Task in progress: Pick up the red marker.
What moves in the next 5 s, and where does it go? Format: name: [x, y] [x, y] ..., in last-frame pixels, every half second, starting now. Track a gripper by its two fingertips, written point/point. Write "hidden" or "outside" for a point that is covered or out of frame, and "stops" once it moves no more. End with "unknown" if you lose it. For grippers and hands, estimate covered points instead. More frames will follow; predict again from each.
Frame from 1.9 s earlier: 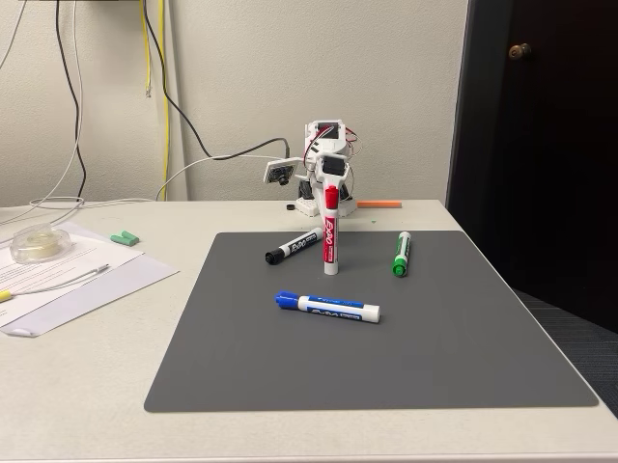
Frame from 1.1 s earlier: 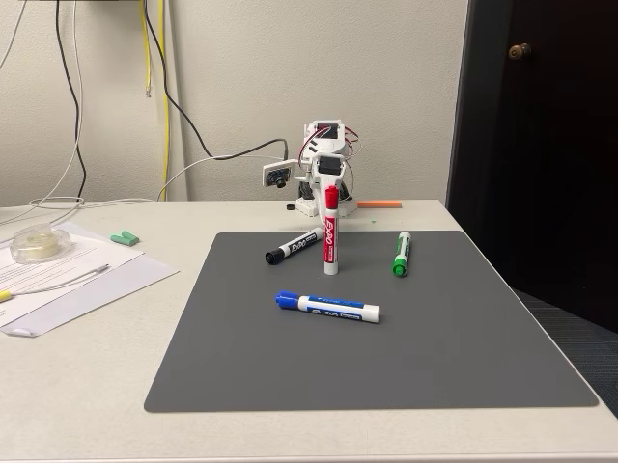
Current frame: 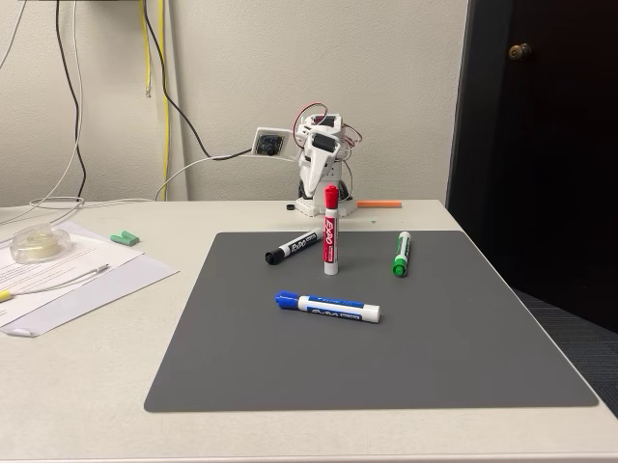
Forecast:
red Expo marker: [331, 231] [331, 231] [331, 231] [331, 231] [331, 231] [331, 231] [335, 231] [365, 277] [370, 285] stops
white robot gripper: [308, 200]/[309, 197] [304, 184]/[308, 182] [307, 187]/[311, 185] [309, 194]/[313, 192] [310, 202]/[316, 199] [311, 218]/[328, 217] [312, 226]/[332, 225] [312, 226]/[332, 226] [310, 226]/[335, 225] [312, 213]/[339, 211] [324, 192]/[351, 185]

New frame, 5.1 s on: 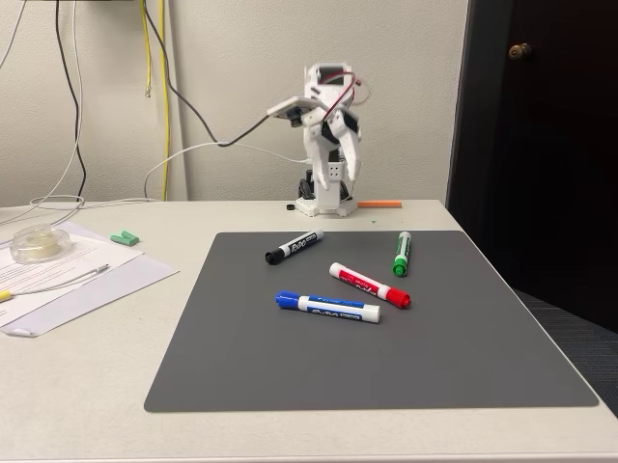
white robot gripper: [326, 189]/[352, 181] [343, 205]/[361, 202] [342, 225]/[357, 224] [339, 239]/[356, 240] [342, 243]/[364, 243] [354, 251]/[376, 250] [358, 258]/[381, 257] [353, 263]/[380, 261] [349, 267]/[379, 266] [345, 279]/[378, 276] [344, 290]/[378, 285]

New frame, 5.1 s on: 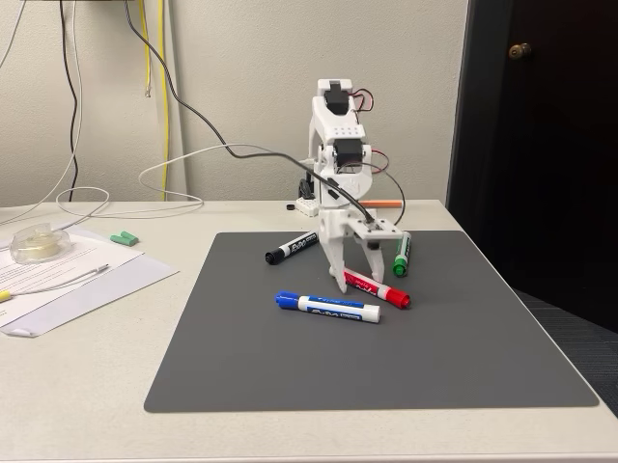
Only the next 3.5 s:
red Expo marker: [370, 286] [361, 289] [355, 290] [358, 282] [353, 200] [327, 127] [302, 101] [295, 105]
blue Expo marker: [327, 307] [327, 307] [312, 321] [296, 340] [279, 360] [261, 382] [239, 409] hidden
white robot gripper: [344, 292]/[379, 287] [348, 294]/[368, 288] [345, 293]/[362, 290] [350, 286]/[367, 284] [351, 208]/[366, 204] [333, 139]/[338, 125] [309, 112]/[310, 95] [304, 115]/[305, 99]

